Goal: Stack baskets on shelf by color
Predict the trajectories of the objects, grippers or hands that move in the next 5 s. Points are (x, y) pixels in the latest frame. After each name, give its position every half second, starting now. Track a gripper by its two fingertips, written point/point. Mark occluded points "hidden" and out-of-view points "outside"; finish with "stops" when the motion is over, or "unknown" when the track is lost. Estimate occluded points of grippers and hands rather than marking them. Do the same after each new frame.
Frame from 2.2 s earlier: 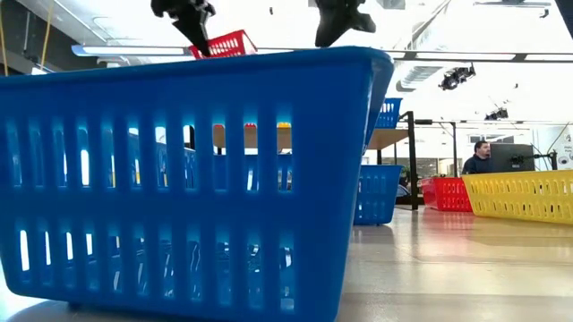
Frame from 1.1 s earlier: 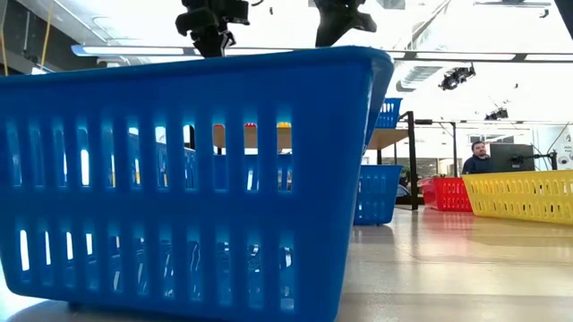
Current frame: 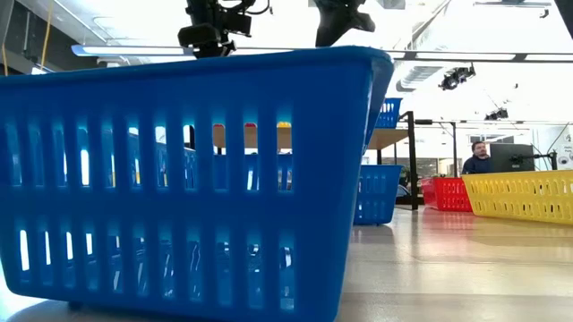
small blue basket: (358, 194) (358, 194) (358, 194) (358, 194) (358, 194) (358, 194) (333, 151) (302, 97) (293, 39) (310, 14) (338, 34)
robot's left gripper: (222, 87)/(219, 88) (224, 69)/(221, 68) (208, 36)/(206, 30) (181, 24)/(177, 15) (170, 37)/(164, 28) (169, 40)/(163, 31) (169, 40)/(163, 31) (169, 40)/(163, 31) (169, 40)/(163, 31) (169, 40)/(163, 31) (176, 49)/(173, 45)
robot's right gripper: (320, 49)/(322, 51) (317, 42)/(319, 44) (314, 24)/(318, 33) (321, 50)/(322, 60) (342, 110)/(340, 118) (365, 176)/(362, 180) (372, 188)/(372, 189) (336, 94)/(336, 94) (312, 2)/(312, 2) outside (355, 32)/(355, 32)

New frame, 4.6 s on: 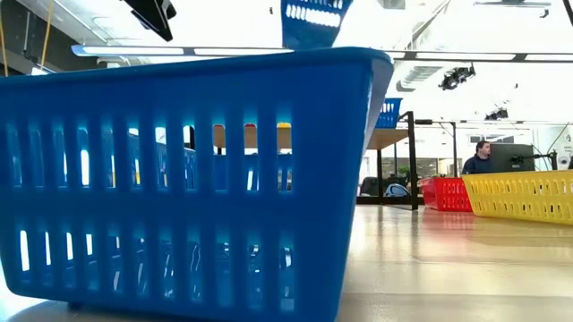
small blue basket: (316, 13) (343, 39) (356, 56) (364, 71) (362, 81) (367, 87) (369, 93) (370, 102) (372, 109) stops
robot's left gripper: (170, 39)/(164, 31) (177, 51)/(174, 47) (185, 53)/(184, 49) (183, 57)/(183, 54) (183, 57)/(183, 55) (179, 59)/(179, 57) (179, 59)/(179, 57) (179, 59)/(179, 57) (164, 65)/(163, 62) (139, 88)/(138, 84) (127, 128)/(120, 129)
robot's right gripper: (332, 5)/(332, 5) (359, 27)/(359, 27) (383, 35)/(383, 35) (378, 63)/(378, 63) (378, 79)/(378, 79) (385, 82)/(385, 82) (381, 82)/(380, 81) (380, 81)/(379, 79) (379, 77)/(379, 76) (373, 61)/(374, 60) (362, 23)/(365, 23)

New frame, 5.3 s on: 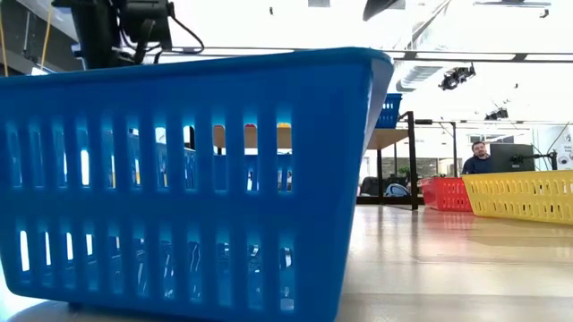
small yellow basket: hidden hidden hidden hidden hidden hidden hidden (171, 74) (197, 40) (209, 44) (219, 53)
robot's left gripper: (127, 143)/(119, 146) (104, 168)/(95, 171) (111, 166)/(103, 170) (114, 176)/(107, 181) (104, 183)/(103, 184) (100, 158)/(100, 158) (113, 111)/(113, 111) (144, 62)/(144, 62) (168, 41)/(168, 41) (169, 47)/(169, 47) (169, 56)/(169, 56)
robot's right gripper: (362, 20)/(364, 20) (362, 20)/(364, 20) (362, 20)/(364, 21) (362, 20)/(364, 21) (362, 20)/(364, 21) (361, 20)/(364, 21) (361, 20)/(364, 21) (354, 11)/(358, 17) outside/(341, 7) outside/(315, 2) (274, 6)/(284, 16)

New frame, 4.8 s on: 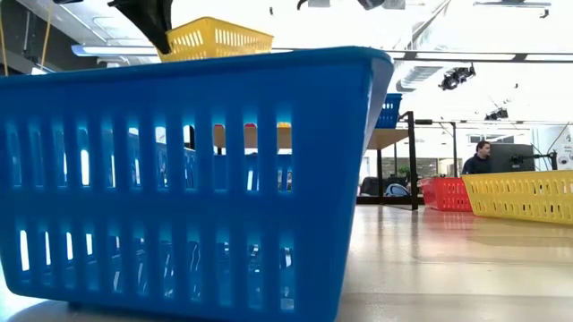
small yellow basket: (216, 50) (224, 56) (225, 54) (225, 50) (226, 49) (240, 53) (254, 57) (270, 48) (286, 30) (301, 32) (305, 48)
robot's left gripper: (169, 53)/(169, 53) (172, 56)/(172, 56) (174, 53)/(174, 53) (176, 47)/(176, 47) (182, 45)/(177, 48) (184, 44)/(165, 51) (180, 44)/(158, 50) (177, 21)/(160, 24) (185, 20)/(178, 24) (187, 38)/(185, 42) (187, 50)/(187, 53)
robot's right gripper: outside/(296, 6) (258, 11)/(268, 22) (259, 28)/(268, 37) (257, 45)/(267, 54) (262, 59)/(263, 59) (277, 73)/(277, 73) (296, 83)/(296, 83) (287, 40)/(287, 40) (308, 17)/(308, 17) (323, 37)/(323, 37) (325, 58)/(325, 58)

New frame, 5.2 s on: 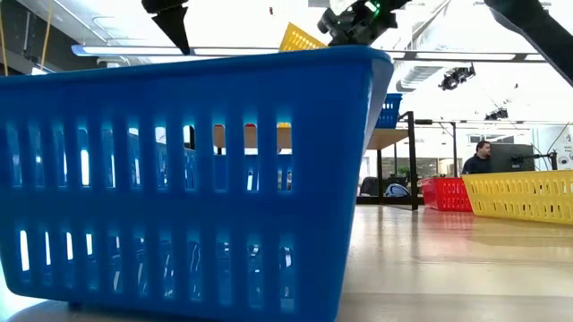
small yellow basket: (304, 55) (301, 70) hidden hidden hidden hidden hidden hidden hidden hidden hidden
robot's left gripper: (186, 52)/(187, 55) (185, 52)/(187, 56) (192, 50)/(193, 53) (192, 50)/(193, 53) (192, 50)/(193, 53) (192, 50)/(193, 53) (192, 50)/(192, 54) (192, 50)/(192, 54) (192, 50)/(193, 54) (194, 50)/(198, 52) (200, 47)/(205, 47)
robot's right gripper: (325, 67)/(325, 67) (326, 81)/(326, 81) (329, 89)/(329, 89) (330, 90)/(330, 90) (331, 93)/(331, 93) (329, 89)/(329, 89) (327, 87)/(332, 92) (328, 86)/(332, 90) (327, 67)/(330, 72) (344, 40)/(347, 44) (367, 16)/(369, 19)

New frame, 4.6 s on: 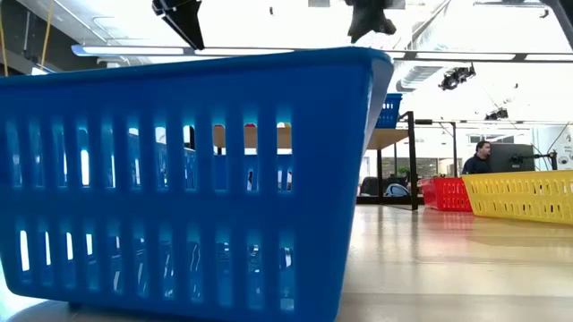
large blue basket: (186, 182) (186, 182) (186, 182) (186, 182) (186, 182) (186, 182) (186, 182) (186, 182) (186, 182) (192, 172) (222, 124)
robot's left gripper: (197, 49)/(201, 50) (200, 47)/(205, 47) (210, 43)/(217, 39) (212, 38)/(221, 24) (196, 3)/outside (183, 13)/outside (164, 74)/(187, 54) (148, 124)/(178, 109) (169, 143)/(206, 126) (167, 195)/(204, 184) (191, 188)/(193, 188)
robot's right gripper: (350, 36)/(353, 40) (370, 11)/(372, 15) (393, 14)/(396, 16) (421, 28)/(425, 32) (405, 11)/(410, 18) outside outside outside outside outside outside

